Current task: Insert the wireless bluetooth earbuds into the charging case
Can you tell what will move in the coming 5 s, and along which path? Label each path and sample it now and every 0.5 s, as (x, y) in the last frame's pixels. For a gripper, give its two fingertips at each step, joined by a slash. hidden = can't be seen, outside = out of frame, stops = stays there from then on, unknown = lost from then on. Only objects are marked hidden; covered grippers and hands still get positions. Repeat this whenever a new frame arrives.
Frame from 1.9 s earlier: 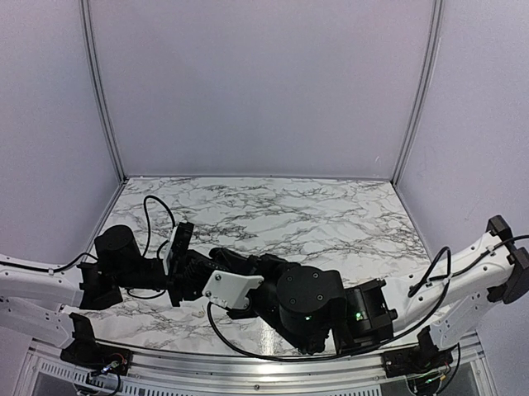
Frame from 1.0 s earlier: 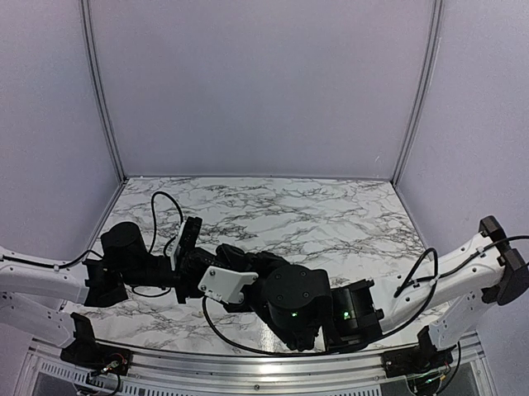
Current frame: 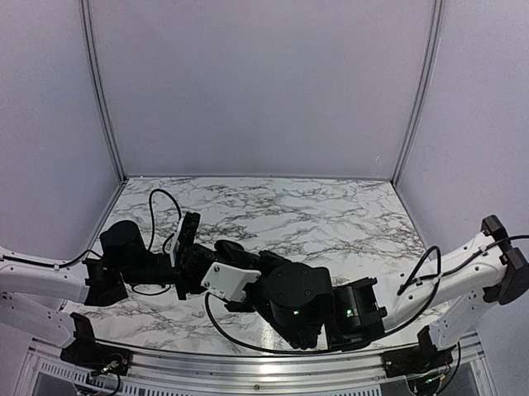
black charging case: (228, 250) (226, 249) (217, 257) (213, 265) (213, 268) (215, 271) (216, 272) (218, 272) (219, 269) (218, 264) (216, 244)
robot's left gripper: (234, 264)/(234, 272) (234, 262)/(234, 270) (226, 266)/(225, 276) (223, 273)/(222, 284) (224, 276)/(223, 287) (226, 279)/(225, 290) (226, 280)/(225, 291) (226, 279)/(225, 290) (227, 277)/(226, 288) (227, 277)/(227, 287) (224, 259)/(225, 267)
robot's right gripper: (221, 256)/(228, 245) (217, 259)/(234, 231) (238, 234)/(250, 216) (223, 278)/(227, 264) (220, 279)/(223, 269) (219, 276)/(221, 269) (215, 281)/(217, 276) (223, 271)/(235, 235) (221, 288)/(230, 251) (218, 293)/(222, 264) (228, 293)/(238, 245)

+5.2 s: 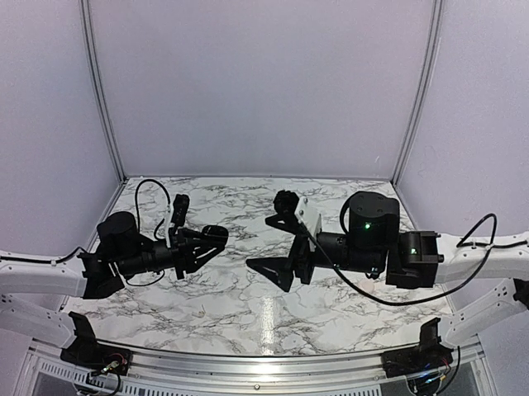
black charging case: (215, 235) (225, 210) (226, 219) (226, 221) (226, 221) (226, 221) (226, 221) (226, 221) (226, 221) (226, 221) hidden
pink charging case: (365, 287) (365, 287) (365, 287) (365, 287) (365, 287) (365, 287) hidden hidden hidden hidden (278, 265)
robot's left gripper: (220, 241)/(223, 246) (227, 211)/(232, 211) (227, 227)/(233, 225) (223, 229)/(230, 226) (207, 228)/(225, 224) (203, 212)/(231, 213) (206, 214)/(234, 217) (194, 215)/(224, 218) (186, 225)/(216, 228) (215, 236)/(235, 240) (243, 246)/(258, 252)
robot's right gripper: (248, 261)/(267, 222) (259, 245)/(290, 219) (263, 256)/(291, 229) (284, 245)/(312, 227) (308, 246)/(337, 238) (343, 259)/(374, 261) (356, 286)/(383, 289) (354, 284)/(375, 287) (345, 280)/(362, 280) (291, 261)/(308, 251) (267, 270)/(284, 253)

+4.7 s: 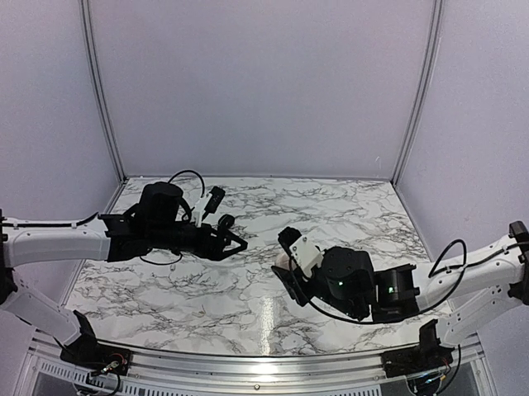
pink charging case: (283, 262) (273, 267) (269, 270) (265, 276) (260, 286) (257, 292) (257, 292) (257, 292) (259, 295) (263, 304) hidden
robot's left gripper: (230, 242)/(246, 246) (253, 249)/(265, 256) (266, 260)/(276, 267) (269, 263)/(273, 267) (245, 250)/(260, 259) (238, 271)/(254, 285) (244, 287)/(256, 304) (251, 286)/(260, 299) (250, 290)/(256, 306) (266, 299)/(265, 320) (276, 303)/(272, 326)
robot's right gripper: (275, 267)/(291, 252) (265, 272)/(282, 254) (262, 276)/(278, 257) (257, 282)/(285, 248) (286, 271)/(313, 241) (301, 270)/(324, 253) (303, 270)/(324, 256) (311, 263)/(331, 254) (309, 271)/(326, 261) (308, 290)/(314, 281) (299, 309)/(300, 303)

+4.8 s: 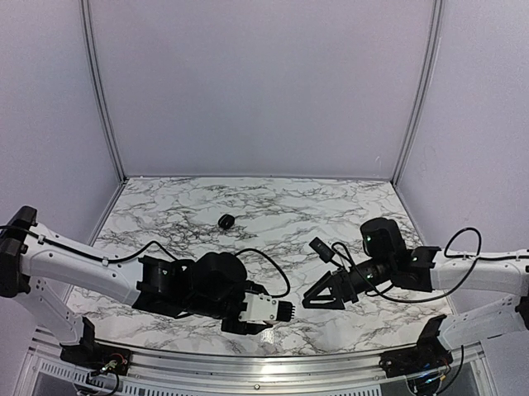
pink charging case: hidden hidden hidden hidden hidden (288, 275) (298, 244) (299, 244) hidden hidden hidden
robot's left gripper: (273, 303)/(270, 326) (280, 311)/(274, 334) (281, 311)/(275, 334) (281, 312)/(275, 334) (281, 297)/(272, 340) (246, 250)/(263, 296) (260, 240)/(286, 280) (279, 238)/(301, 271) (285, 240)/(302, 266) (287, 243)/(300, 264) (280, 278)/(282, 303)
robot's right gripper: (304, 305)/(305, 297) (292, 315)/(293, 309) (285, 321)/(285, 316) (282, 322)/(282, 319) (281, 321)/(281, 319) (296, 268)/(296, 266) (306, 242)/(307, 241) (302, 248)/(303, 247) (300, 251)/(301, 250) (299, 254)/(300, 252) (298, 279)/(300, 273)

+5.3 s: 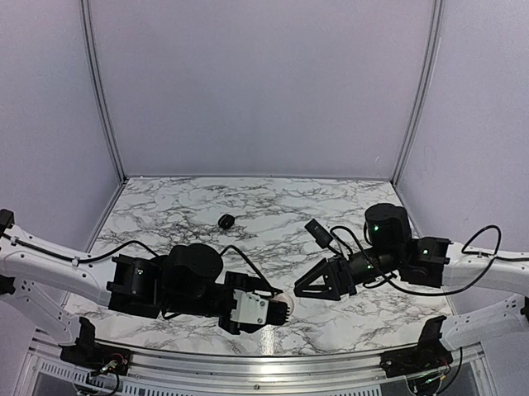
pink charging case: (283, 304) (281, 313) (282, 318) (282, 318) (281, 320) (284, 307) (288, 282) (290, 276) (293, 273) (297, 275) (296, 279)
robot's left gripper: (280, 293)/(276, 317) (282, 305)/(275, 328) (282, 308)/(275, 331) (282, 308)/(274, 331) (281, 308)/(273, 330) (245, 257)/(254, 307) (258, 250)/(273, 288) (267, 249)/(282, 276) (251, 229)/(269, 249) (200, 241)/(220, 248) (186, 290)/(202, 297)
robot's right gripper: (296, 293)/(297, 287) (289, 312)/(289, 308) (283, 324)/(283, 321) (280, 330)/(281, 327) (280, 329)/(281, 327) (286, 308)/(286, 304) (289, 287)/(289, 280) (289, 289)/(289, 281) (292, 287)/(292, 279) (297, 289)/(296, 281) (295, 293)/(295, 285)

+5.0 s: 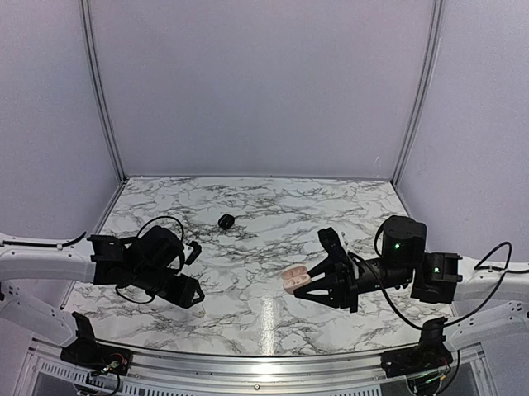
pink charging case: (296, 279) (296, 281) (298, 281) (298, 281) (300, 280) (304, 277) stops
robot's left gripper: (187, 291)/(202, 298) (180, 274)/(196, 279) (161, 263)/(177, 264) (169, 267)/(179, 268) (198, 272)/(201, 274) (228, 293)/(233, 305) (210, 280)/(218, 295) (215, 276)/(227, 282) (221, 295)/(232, 295) (229, 295)/(236, 296) (234, 298)/(241, 299)
robot's right gripper: (295, 293)/(295, 285) (296, 296)/(295, 288) (297, 295)/(296, 287) (297, 295)/(296, 287) (297, 294)/(297, 286) (302, 291)/(302, 283) (304, 292)/(303, 283) stops

